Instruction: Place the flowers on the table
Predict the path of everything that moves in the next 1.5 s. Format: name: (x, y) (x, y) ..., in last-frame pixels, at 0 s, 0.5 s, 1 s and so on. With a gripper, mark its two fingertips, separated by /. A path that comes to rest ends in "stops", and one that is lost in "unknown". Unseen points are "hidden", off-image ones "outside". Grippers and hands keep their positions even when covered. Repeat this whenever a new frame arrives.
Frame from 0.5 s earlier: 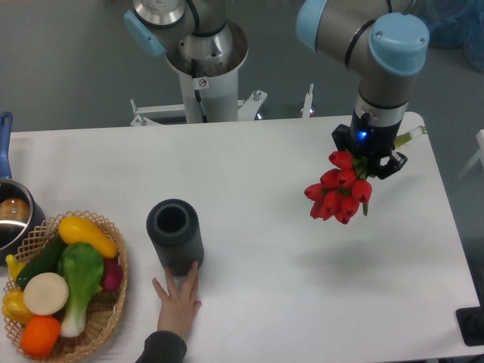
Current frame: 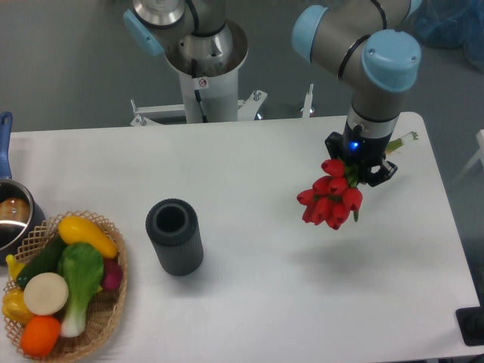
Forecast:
red tulip bouquet: (341, 189) (334, 195) (324, 212) (314, 228)
robot gripper: (356, 169)/(365, 175) (349, 175)/(358, 181) (337, 186)/(352, 196) (325, 196)/(346, 210)

